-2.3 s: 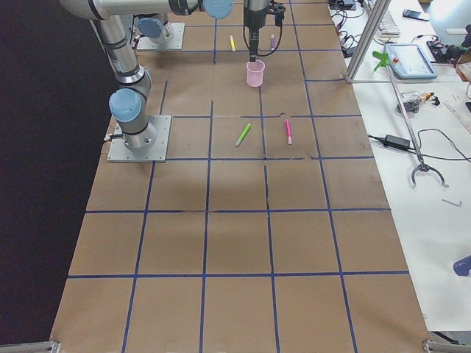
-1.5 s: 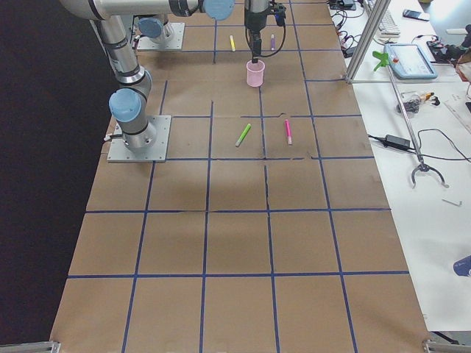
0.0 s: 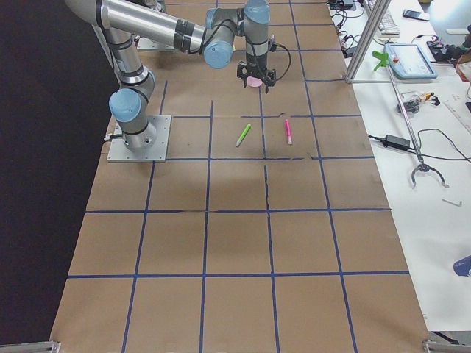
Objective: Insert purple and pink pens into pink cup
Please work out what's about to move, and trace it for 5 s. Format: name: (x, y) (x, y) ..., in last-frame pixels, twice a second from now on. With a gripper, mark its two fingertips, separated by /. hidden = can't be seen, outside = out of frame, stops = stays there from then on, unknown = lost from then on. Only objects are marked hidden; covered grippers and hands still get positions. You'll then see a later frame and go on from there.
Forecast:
pink pen: (288, 132) (288, 132) (288, 132) (288, 132) (288, 132) (288, 132) (288, 132) (287, 132) (286, 132) (291, 119) (291, 93)
robot's left gripper: outside outside/(257, 0) (273, 5)/(257, 5) (276, 15)/(261, 14) (282, 31)/(267, 31) (282, 36)/(268, 36) (282, 41)/(267, 41) (280, 42)/(265, 42) (279, 44)/(265, 43) (279, 43)/(267, 43) (277, 42)/(270, 42)
robot's right gripper: (246, 87)/(266, 92) (257, 108)/(277, 111) (263, 116)/(283, 117) (269, 120)/(288, 121) (274, 122)/(293, 123) (276, 123)/(295, 123) (277, 125)/(293, 126) (280, 126)/(290, 127) (283, 127)/(287, 127) (287, 122)/(290, 122) (292, 87)/(296, 86)

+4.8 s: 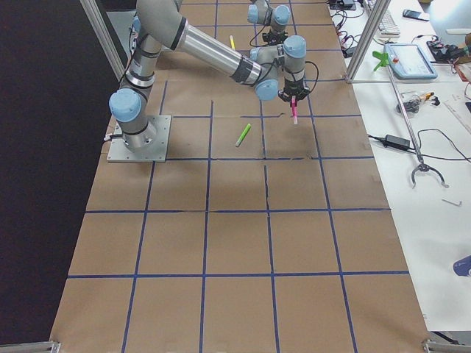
pink pen: (294, 110) (287, 70) (277, 50) (264, 46) (258, 47) (256, 51) (256, 57) (256, 62) (255, 66) stops
robot's left gripper: (278, 43)/(268, 43) (277, 41)/(273, 41) (277, 39)/(275, 39) (279, 28)/(277, 28) (276, 19)/(273, 20) (266, 9)/(263, 9) (255, 5)/(252, 5) (251, 4)/(248, 3) outside stops
robot's right gripper: (291, 106)/(295, 106) (289, 59)/(292, 58) (274, 34)/(278, 34) (263, 34)/(266, 34) (257, 33)/(260, 32) (255, 39)/(258, 39) (255, 43)/(258, 43) (254, 47)/(258, 47) (255, 52)/(258, 52) (252, 53)/(263, 55) (253, 51)/(269, 55)

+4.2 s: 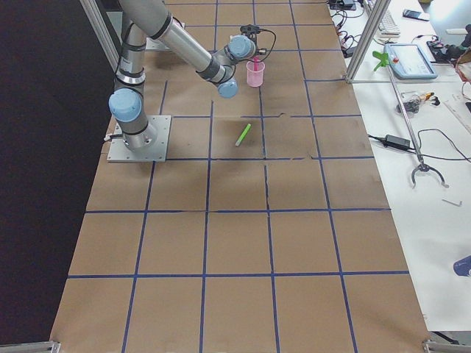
purple pen: hidden hidden hidden hidden hidden hidden (256, 40) (256, 47) (257, 54) (257, 60) (256, 65)
robot's left gripper: outside outside (252, 0)/(249, 0) (252, 6)/(249, 6) (252, 8)/(249, 8) (251, 15)/(248, 15) (253, 33)/(250, 34) (257, 43)/(254, 43) (262, 54)/(258, 55) (262, 60)/(258, 61) (257, 64)/(254, 65)
robot's right gripper: (254, 53)/(259, 53) (251, 54)/(266, 56) (252, 44)/(269, 50) (249, 42)/(265, 54) (251, 46)/(255, 62) (248, 49)/(246, 63) stops

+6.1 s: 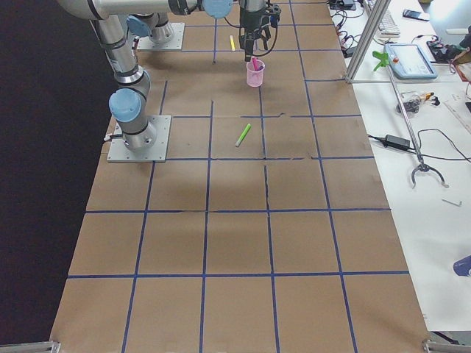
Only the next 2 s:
robot's left gripper: (266, 50)/(251, 56) (260, 22)/(247, 29) (252, 4)/(246, 12) outside outside

